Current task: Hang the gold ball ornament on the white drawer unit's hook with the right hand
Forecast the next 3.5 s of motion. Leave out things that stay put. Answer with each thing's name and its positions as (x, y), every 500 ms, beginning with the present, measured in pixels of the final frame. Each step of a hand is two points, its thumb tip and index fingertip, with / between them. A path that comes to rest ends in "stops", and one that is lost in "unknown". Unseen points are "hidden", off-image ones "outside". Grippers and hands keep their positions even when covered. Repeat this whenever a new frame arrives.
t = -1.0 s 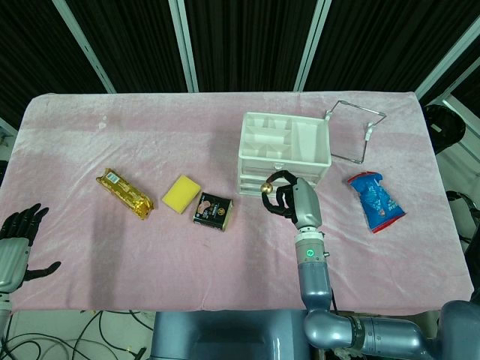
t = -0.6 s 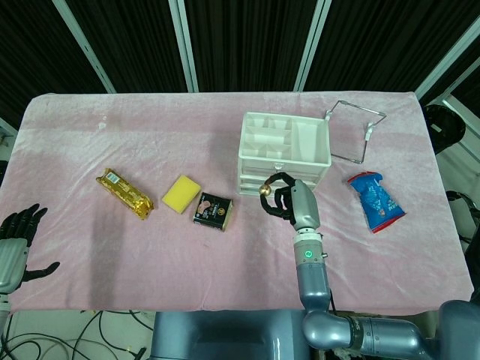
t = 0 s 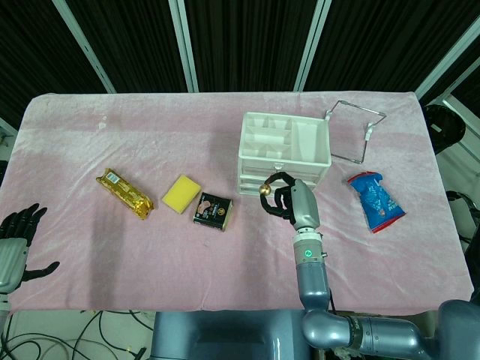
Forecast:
gold ball ornament: (265, 190) (265, 190) (263, 193) (259, 198) (260, 197) (271, 193) stops
right robot hand: (262, 194)/(266, 183) (262, 194)/(266, 183) (259, 198)/(263, 187) (255, 203)/(259, 193) (257, 202)/(260, 192) (257, 212)/(269, 181) (263, 220)/(283, 178) (288, 233)/(300, 195)

